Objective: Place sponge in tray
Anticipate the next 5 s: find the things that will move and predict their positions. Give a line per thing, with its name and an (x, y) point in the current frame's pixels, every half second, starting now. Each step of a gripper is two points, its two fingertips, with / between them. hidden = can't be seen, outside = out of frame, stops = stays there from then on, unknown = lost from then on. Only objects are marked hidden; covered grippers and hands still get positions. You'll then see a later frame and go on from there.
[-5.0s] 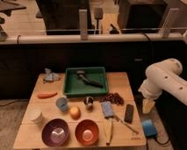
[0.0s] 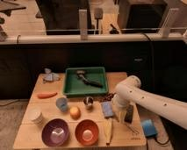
blue sponge: (107, 110) (107, 110) (107, 110) (107, 110) (107, 110) (107, 109) (108, 107) (108, 106) (108, 104) (109, 103) (109, 101)
robot gripper: (120, 122)/(122, 122) (115, 120)/(121, 120) (111, 117)/(120, 118) (106, 114)/(118, 116) (102, 111)/(117, 114) (101, 110)/(116, 112) (102, 108)/(116, 111) (102, 107)/(116, 109) (103, 106)/(115, 107) (103, 104)/(115, 105) (104, 103)/(115, 103)

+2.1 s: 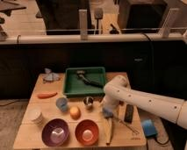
blue sponge: (107, 110) (108, 108) (108, 107) (108, 105) (108, 104) (109, 102) (109, 101) (109, 100) (109, 99) (108, 98) (108, 97)
robot gripper: (101, 111)/(117, 114) (101, 109)/(116, 112) (102, 108)/(116, 110) (102, 107)/(116, 108) (103, 105)/(115, 107) (103, 104)/(115, 105) (104, 103)/(114, 103) (104, 101)/(114, 102) (103, 100)/(114, 101) (103, 99)/(114, 100) (103, 98)/(114, 98)

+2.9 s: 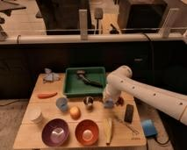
blue sponge: (109, 101) (109, 100) (109, 99) (108, 98) (108, 97) (108, 96) (108, 95) (108, 94) (108, 92) (107, 91) (107, 90)
robot gripper: (104, 103)/(115, 103) (104, 102)/(114, 102) (103, 101)/(114, 101) (103, 99)/(114, 100) (103, 98)/(114, 99) (103, 97)/(113, 97) (103, 96)/(113, 96) (103, 95)/(113, 95) (103, 94)/(113, 94) (103, 93)/(112, 93) (103, 92)/(112, 92)

